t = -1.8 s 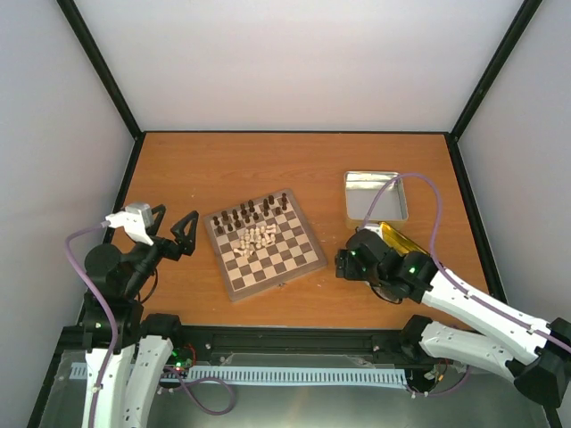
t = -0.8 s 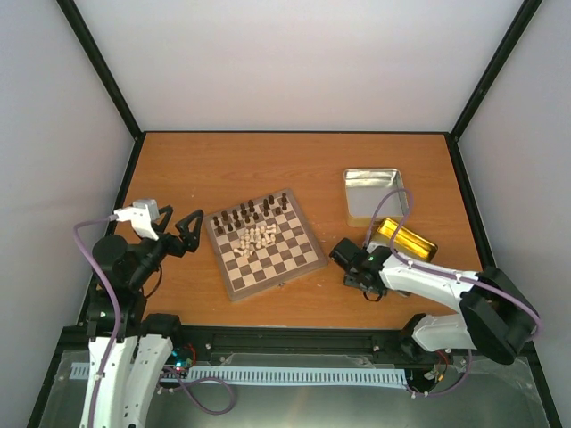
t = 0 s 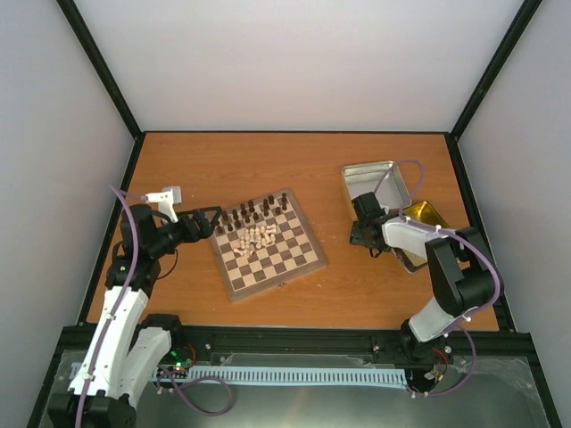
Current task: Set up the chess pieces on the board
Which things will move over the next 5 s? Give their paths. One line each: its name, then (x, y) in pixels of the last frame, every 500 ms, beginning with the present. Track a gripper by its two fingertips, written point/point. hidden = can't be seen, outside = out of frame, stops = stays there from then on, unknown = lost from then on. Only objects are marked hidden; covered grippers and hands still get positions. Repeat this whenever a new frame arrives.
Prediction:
tall white chess piece: (258, 235) (258, 235) (258, 235) hidden hidden hidden hidden (258, 253) (259, 248) stops
robot's left gripper: (198, 213)/(220, 209) (217, 228)/(236, 223) (202, 221)/(224, 214) (196, 220)/(220, 213) (195, 221)/(219, 214) (194, 222)/(218, 215) (193, 222)/(218, 215) (191, 222)/(216, 215) (191, 222)/(219, 215) stops
robot's right gripper: (357, 236)/(380, 241) (318, 216)/(335, 216) (258, 233)/(270, 229) (253, 238)/(264, 235) (253, 242)/(263, 239) (253, 238)/(262, 234) (253, 239)/(259, 236) (255, 239)/(259, 237) (280, 239)/(284, 238) (313, 250)/(317, 248) (306, 248)/(323, 245)

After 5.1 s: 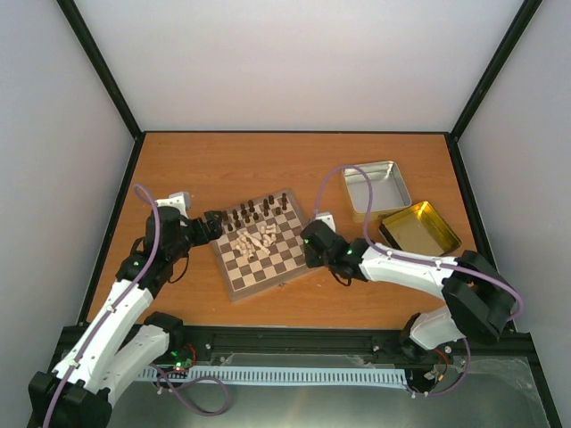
robot's left gripper: (191, 221)/(221, 214) (193, 221)/(222, 214) (193, 221)/(222, 214) (193, 221)/(222, 214) (193, 221)/(222, 214) (193, 221)/(222, 214) (194, 220)/(224, 213) (183, 218)/(214, 208) (173, 216)/(204, 204) (172, 216)/(203, 204) (213, 224)/(237, 216)
robot's right gripper: (307, 247)/(324, 244) (308, 251)/(322, 249) (309, 256)/(317, 254) (302, 259)/(307, 257) (286, 265)/(293, 262) (278, 255)/(293, 249) (251, 242)/(264, 236) (235, 249)/(249, 242) (240, 255)/(247, 251) (246, 247)/(252, 244) (256, 249)/(261, 245)

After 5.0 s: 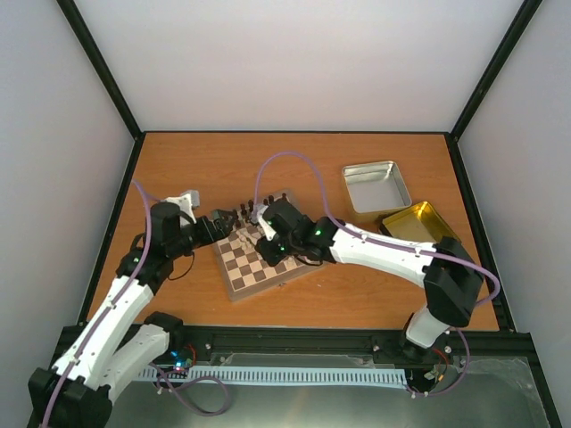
robot's left gripper: (213, 224)/(236, 215) (237, 238)/(250, 225) (215, 235)/(228, 227) (215, 227)/(229, 223) (215, 239)/(233, 230) (215, 238)/(233, 229) (213, 238)/(232, 228) stops
robot's right gripper: (256, 249)/(261, 245) (245, 251)/(248, 245) (249, 223)/(256, 220) (239, 191)/(247, 191) (275, 235)/(282, 233) (301, 254)/(309, 252) (296, 260)/(304, 258) (285, 238)/(297, 235) (268, 242)/(278, 239) (269, 243)/(276, 240) (276, 244)/(280, 242)

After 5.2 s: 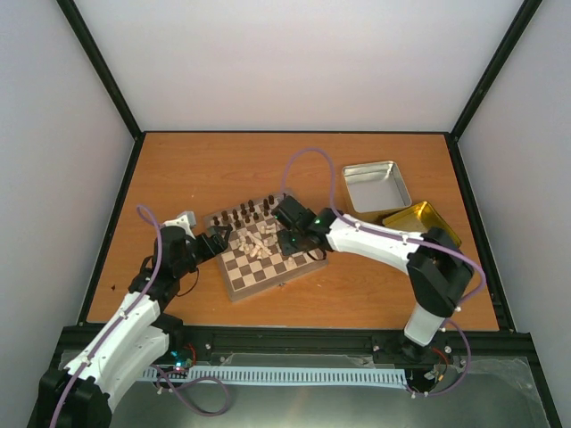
white rook: hidden (293, 253) (294, 252) (303, 252) (312, 252) (312, 252) (312, 252) (312, 252) (312, 252) (312, 252) hidden
white pawn: (269, 231) (269, 231) (269, 231) (269, 231) (269, 231) (269, 228) (269, 225) (265, 222) (246, 213) (232, 204) (228, 206)
robot's left gripper: (210, 240)/(230, 229) (210, 240)/(230, 229) (210, 241)/(230, 230) (210, 240)/(230, 229) (210, 239)/(230, 229) (210, 239)/(230, 229) (211, 239)/(232, 229) (230, 226)/(246, 224) (233, 227)/(244, 224) (231, 216)/(234, 214) (228, 212)/(230, 211)
robot's right gripper: (287, 242)/(292, 240) (308, 253)/(312, 252) (307, 252)/(314, 250) (295, 242)/(310, 238) (286, 253)/(296, 247) (289, 252)/(297, 248) (290, 247)/(295, 244) (266, 216)/(270, 214) (250, 204)/(255, 205) (230, 194)/(232, 197) (226, 199)/(227, 202)

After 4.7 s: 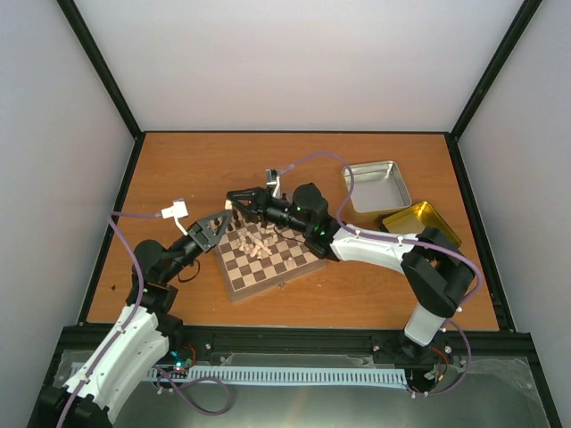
white pawn: (228, 205) (228, 207) (228, 208) hidden hidden (246, 277) stops
robot's left gripper: (229, 213)/(231, 212) (227, 210)/(228, 210) (226, 215)/(228, 215) (224, 269)/(227, 268) (248, 276)/(251, 276) (245, 278)/(247, 279) (242, 278)/(251, 282) (243, 261)/(258, 266) (229, 225)/(246, 225) (206, 222)/(230, 222) (204, 228)/(229, 230)
robot's right gripper: (227, 196)/(228, 199) (226, 200)/(227, 202) (241, 203)/(253, 209) (292, 210)/(313, 213) (307, 219)/(329, 223) (313, 222)/(335, 226) (314, 222)/(335, 226) (311, 225)/(333, 228) (278, 226)/(294, 223) (268, 240)/(282, 235) (270, 235)/(279, 231)

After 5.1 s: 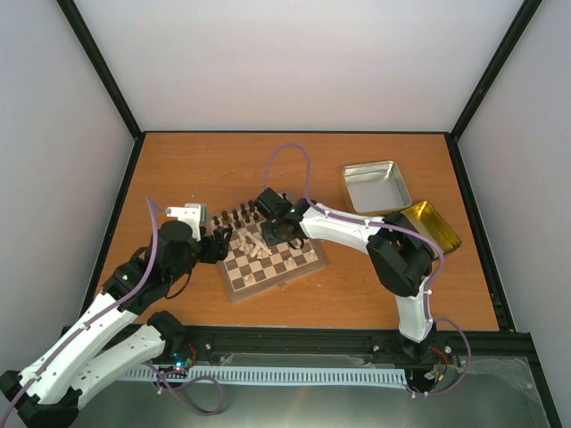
robot's right gripper: (270, 235)/(279, 233) (278, 236)/(281, 235) (300, 238)/(304, 237) (303, 244)/(307, 243) (303, 246)/(307, 245) (299, 242)/(311, 239) (274, 232)/(286, 228) (261, 242)/(269, 239) (268, 238)/(272, 236) (286, 242)/(291, 241) (290, 246)/(295, 245)

